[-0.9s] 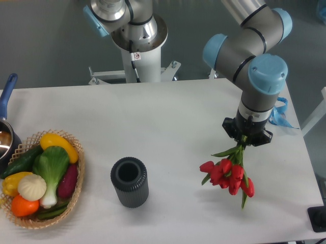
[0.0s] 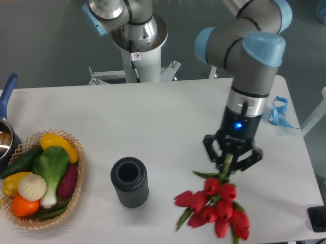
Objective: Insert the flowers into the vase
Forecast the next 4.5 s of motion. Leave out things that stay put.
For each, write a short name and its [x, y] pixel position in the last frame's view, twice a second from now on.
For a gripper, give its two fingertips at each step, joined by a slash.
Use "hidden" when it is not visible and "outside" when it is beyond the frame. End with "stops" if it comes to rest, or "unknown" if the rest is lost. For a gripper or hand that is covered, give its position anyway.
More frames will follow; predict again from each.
red tulip bouquet: [216, 202] [153, 184] [118, 168] [105, 155] [100, 161] [97, 170] [101, 181] [119, 172] [116, 176] [116, 175]
gripper: [225, 176]/[225, 176] [160, 186]/[160, 186] [125, 163]/[125, 163] [115, 152]/[115, 152] [117, 161]/[117, 161] [111, 170]/[111, 170] [119, 182]/[112, 172] [144, 187]/[123, 161] [171, 180]/[146, 156] [230, 156]/[198, 139]

